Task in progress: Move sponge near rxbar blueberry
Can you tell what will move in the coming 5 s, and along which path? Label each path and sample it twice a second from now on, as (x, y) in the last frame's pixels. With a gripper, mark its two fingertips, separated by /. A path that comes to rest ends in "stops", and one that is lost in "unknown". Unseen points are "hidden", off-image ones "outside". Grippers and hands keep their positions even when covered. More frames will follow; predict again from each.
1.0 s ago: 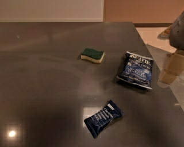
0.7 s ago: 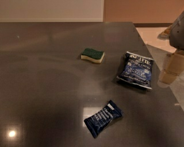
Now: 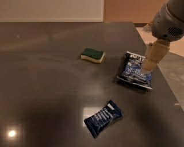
green and yellow sponge: (93, 56) (93, 56) (93, 56) (93, 56) (93, 56) (93, 56) (93, 56) (94, 58) (95, 61) (98, 72) (98, 83)
robot gripper: (145, 72)/(143, 30) (129, 68)/(130, 33) (114, 64)/(116, 37) (102, 62)/(105, 40) (95, 64)/(99, 44) (93, 65)/(95, 48) (94, 62)/(95, 53) (97, 65)/(97, 55) (100, 68)/(98, 57) (105, 80)/(99, 66) (107, 90)/(99, 75)

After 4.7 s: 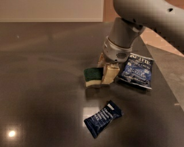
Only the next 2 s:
green and yellow sponge: (98, 76) (98, 86) (99, 92) (99, 95) (99, 95)
robot gripper: (106, 84)/(99, 69) (108, 93)/(98, 78) (110, 98)/(98, 82) (112, 103)/(97, 82) (115, 108)/(94, 78)

